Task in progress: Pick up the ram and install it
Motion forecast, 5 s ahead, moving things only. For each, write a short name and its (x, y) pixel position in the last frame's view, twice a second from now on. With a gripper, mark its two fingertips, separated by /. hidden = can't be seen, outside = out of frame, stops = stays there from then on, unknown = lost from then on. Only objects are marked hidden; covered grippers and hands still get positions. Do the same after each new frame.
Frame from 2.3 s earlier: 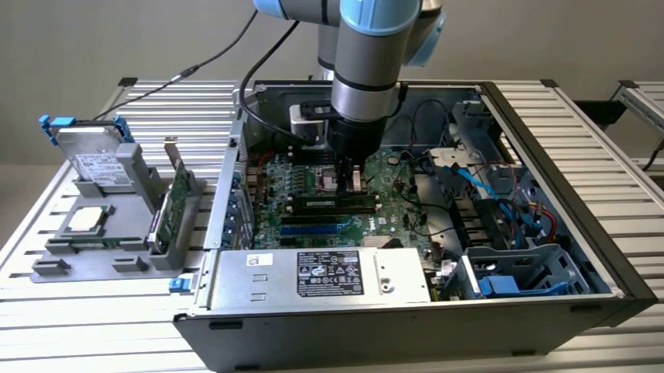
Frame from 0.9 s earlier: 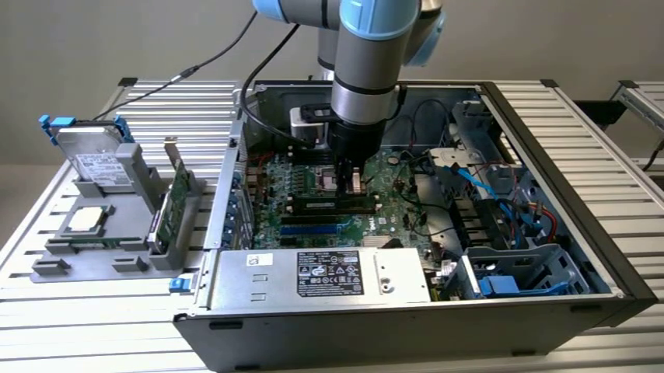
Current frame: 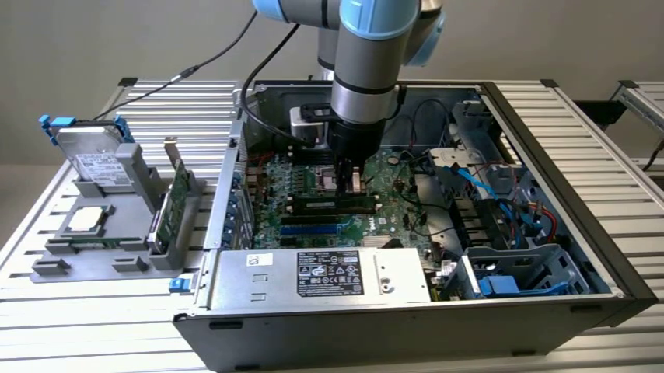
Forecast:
gripper: (341, 203)/(341, 205) (341, 203)/(341, 204) (341, 202)/(341, 205) (340, 198)/(342, 209) (339, 192)/(343, 211) (340, 187)/(344, 208) (340, 182)/(345, 204) (340, 182)/(345, 203) (341, 187)/(343, 199) (342, 191)/(342, 194) (342, 193)/(342, 193)

